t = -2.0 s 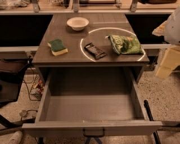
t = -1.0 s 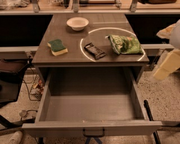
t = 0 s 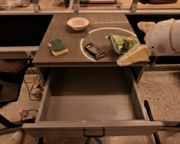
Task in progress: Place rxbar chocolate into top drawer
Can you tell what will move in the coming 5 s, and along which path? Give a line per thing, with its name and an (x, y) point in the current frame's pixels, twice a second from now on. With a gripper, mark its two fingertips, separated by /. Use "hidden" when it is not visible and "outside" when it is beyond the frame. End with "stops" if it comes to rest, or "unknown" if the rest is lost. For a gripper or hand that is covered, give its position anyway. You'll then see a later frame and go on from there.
robot gripper: (118, 63)/(139, 24) (103, 59)/(126, 26) (92, 58)/(116, 28) (86, 58)/(109, 31) (85, 60)/(107, 35) (83, 61)/(105, 39) (82, 62)/(104, 41) (83, 61)/(105, 43) (83, 61)/(106, 44) (83, 60)/(107, 45) (85, 58)/(104, 46)

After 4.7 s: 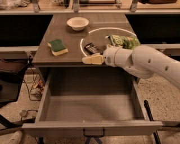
black rxbar chocolate bar: (95, 51) (94, 51) (94, 51) (92, 51) (91, 52) (91, 49) (95, 47) (97, 52) (95, 67) (93, 81) (94, 91)
robot gripper: (83, 60)/(107, 45) (86, 58)/(103, 47) (88, 55)/(99, 48) (88, 55)/(97, 48) (87, 54)/(95, 48) (88, 51)/(95, 45) (93, 50)/(100, 43) (97, 57)/(103, 48) (95, 71)/(99, 61) (93, 85)/(96, 75) (94, 94)/(97, 85)

